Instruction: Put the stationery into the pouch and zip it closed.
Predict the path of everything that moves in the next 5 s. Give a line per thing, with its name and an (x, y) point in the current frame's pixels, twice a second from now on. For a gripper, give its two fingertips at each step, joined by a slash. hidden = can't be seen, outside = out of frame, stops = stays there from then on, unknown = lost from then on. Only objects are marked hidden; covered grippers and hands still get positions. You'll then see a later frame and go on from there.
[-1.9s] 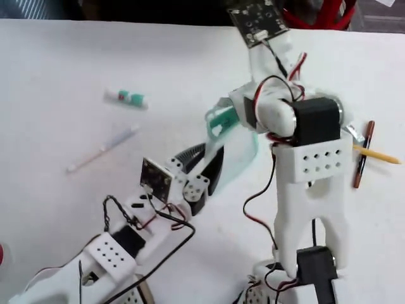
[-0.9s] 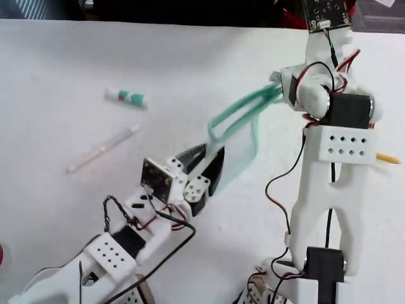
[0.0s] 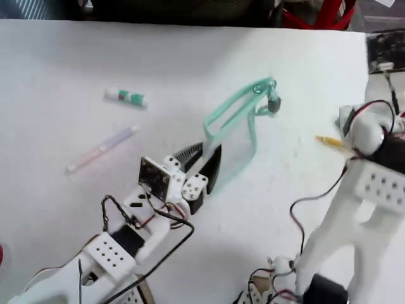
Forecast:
yellow pen: (359, 150) (359, 150) (359, 150) (355, 148) (351, 146) (350, 145) (354, 144) (349, 153) (329, 177) (323, 180) hidden
right gripper: (347, 117)/(373, 130) (352, 139)/(375, 151) (354, 146)/(370, 158) (352, 144)/(365, 156) (350, 142)/(360, 154) (349, 140)/(352, 149) (351, 137)/(351, 146) (345, 146)/(342, 153) (323, 167)/(323, 174) (312, 167)/(318, 174) (306, 167)/(317, 174)

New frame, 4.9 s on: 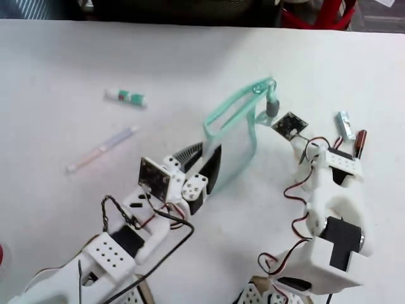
yellow pen: hidden hidden (317, 184) hidden (321, 87) (259, 79) (226, 84) (234, 99) hidden hidden hidden
left gripper: (204, 142)/(221, 144) (204, 142)/(221, 144) (204, 142)/(221, 144) (206, 142)/(228, 148) (208, 144)/(232, 151) stops
right gripper: (306, 167)/(317, 174) (307, 168)/(319, 175) (305, 174)/(312, 172) (350, 134)/(358, 133) (313, 75)/(328, 72) (249, 68)/(264, 64) (216, 73)/(232, 70) (238, 89)/(260, 87) (289, 103)/(319, 104) (371, 133)/(397, 142) (364, 142)/(388, 150)

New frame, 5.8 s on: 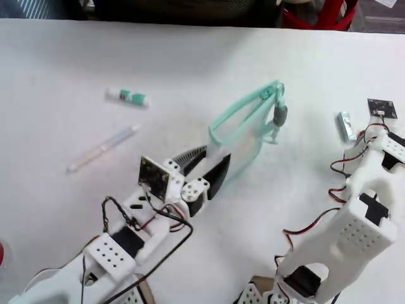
red and black pen: (356, 162) hidden hidden (366, 161) (328, 135) (290, 109) (264, 97) (254, 104) (244, 111) hidden hidden
right gripper: (352, 156)/(373, 163) (354, 151)/(370, 156) (358, 148)/(365, 150) (366, 140)/(373, 142) (326, 123)/(334, 123) (286, 106)/(294, 104) (258, 97)/(268, 92) (247, 98)/(262, 92) (236, 99)/(256, 91) (238, 97)/(269, 85) (320, 74)/(354, 78)

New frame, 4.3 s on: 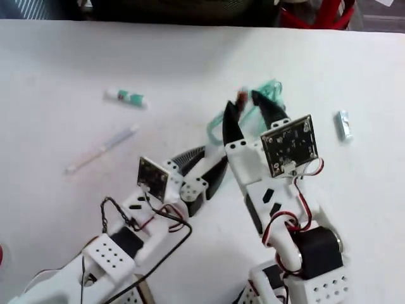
small light blue box: (343, 125) (343, 125) hidden (343, 125) hidden hidden hidden hidden (288, 93) (228, 94) (226, 104)
right gripper: (230, 100)/(252, 91) (281, 85)/(316, 80) (340, 86)/(370, 93) (339, 112)/(362, 118) (337, 115)/(355, 120) (335, 118)/(348, 122) (325, 111)/(339, 113) (314, 104)/(330, 105) (278, 95)/(295, 93) (219, 90)/(236, 84) (215, 100)/(232, 94)

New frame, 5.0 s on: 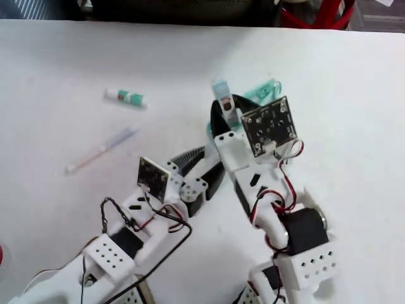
translucent pouch with mint zipper: (238, 135) (239, 137) (242, 139) (248, 143) stops
small light blue box: (226, 104) (228, 107) (233, 111) (247, 114) (246, 110) hidden hidden hidden hidden hidden hidden
left gripper: (205, 146)/(229, 154) (204, 156)/(238, 171) (204, 160)/(241, 178) (204, 160)/(241, 177) (203, 160)/(240, 176) (205, 161)/(242, 178) (205, 161)/(242, 178) (204, 159)/(242, 175) (203, 158)/(241, 173) (203, 158)/(241, 173) (196, 154)/(235, 169)
right gripper: (215, 100)/(232, 94) (218, 106)/(235, 100) (223, 110)/(240, 104) (236, 112)/(254, 106) (237, 107)/(254, 102) (242, 110)/(269, 103) (253, 110)/(285, 102) (278, 100)/(301, 96) (289, 96)/(307, 96) (285, 100)/(299, 101) (286, 100)/(295, 100)

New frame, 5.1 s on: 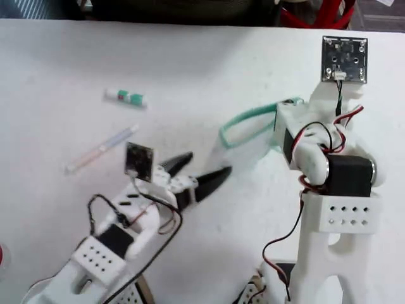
translucent pouch with mint zipper: (248, 142) (242, 141) (241, 140) (238, 138) (234, 136) stops
green and white glue stick: (127, 98) (127, 98) (127, 98) (127, 98) (126, 98) (125, 103) (118, 115) (119, 117) (123, 116) (126, 116) hidden
left gripper: (193, 153)/(232, 167) (119, 163)/(169, 177) (101, 136)/(132, 137) (104, 115)/(126, 112) (116, 99)/(134, 101) (117, 98)/(128, 114) (107, 104)/(109, 119) (113, 108)/(113, 123) (120, 110)/(121, 124) (123, 107)/(124, 119) (121, 99)/(124, 111)
right gripper: (286, 100)/(294, 99) (278, 98)/(285, 98) (277, 95)/(284, 95) (269, 89)/(276, 91) (260, 84)/(266, 87) (260, 84)/(266, 87) (260, 84)/(266, 87) (260, 84)/(266, 87) (260, 84)/(266, 87) (259, 83)/(265, 86) (256, 79)/(262, 82)

